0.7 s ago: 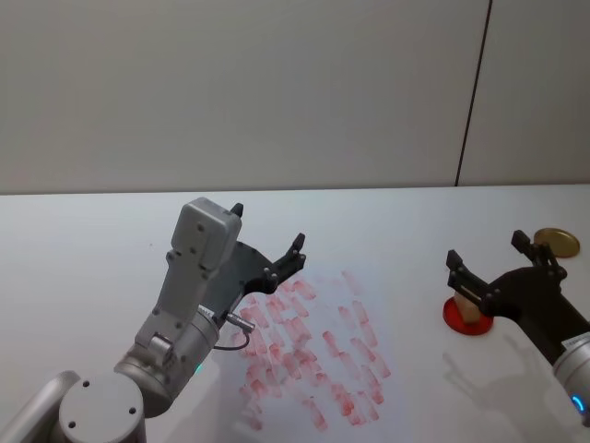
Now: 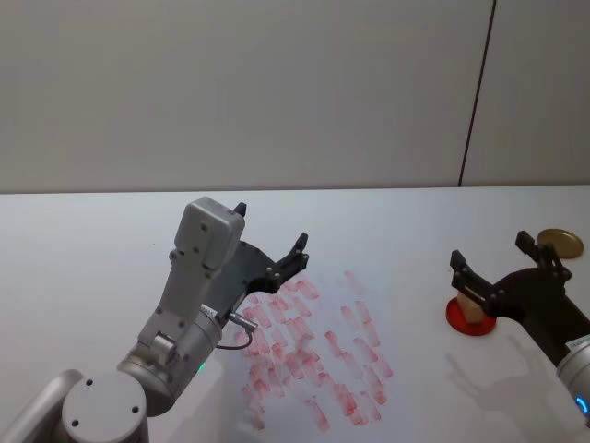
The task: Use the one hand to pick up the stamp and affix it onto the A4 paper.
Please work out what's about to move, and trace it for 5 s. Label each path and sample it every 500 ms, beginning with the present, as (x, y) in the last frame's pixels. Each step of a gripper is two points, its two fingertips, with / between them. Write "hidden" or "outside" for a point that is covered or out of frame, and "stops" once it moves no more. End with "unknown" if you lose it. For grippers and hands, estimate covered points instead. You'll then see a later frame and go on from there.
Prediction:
wooden stamp: (467, 304) (467, 304) (467, 304) (467, 304) (467, 304) (469, 304) (473, 305) (474, 302) (471, 287) (434, 261) (383, 270)
right gripper: (456, 253)/(522, 234) (458, 261)/(525, 247) (461, 270)/(528, 261) (463, 279)/(531, 275) (452, 283)/(516, 279) (454, 289)/(494, 286) (463, 296)/(485, 294) (464, 293)/(484, 291) (461, 279)/(482, 276) (424, 253)/(445, 249) (374, 262)/(393, 258)

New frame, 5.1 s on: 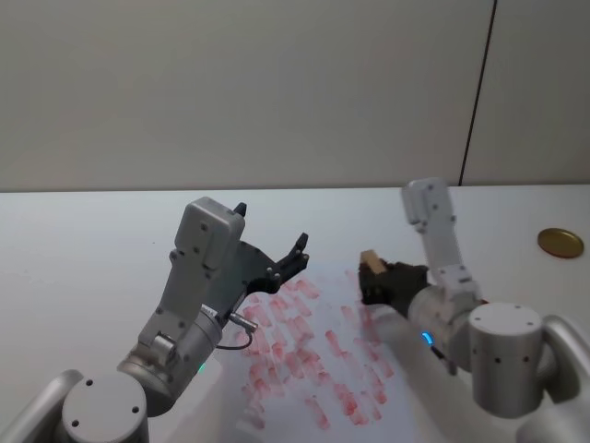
wooden stamp: (372, 273) (352, 283) (347, 287) (347, 287) (348, 274) (360, 231) (408, 218) (463, 257) (484, 282) (490, 300) (475, 310)
right gripper: (363, 265)/(383, 261) (343, 276)/(362, 272) (337, 281)/(357, 276) (337, 281)/(356, 277) (339, 267)/(358, 263) (349, 223)/(370, 218) (397, 210)/(419, 207) (452, 249)/(474, 246) (473, 275)/(496, 272) (478, 291)/(503, 289) (454, 291)/(495, 287)

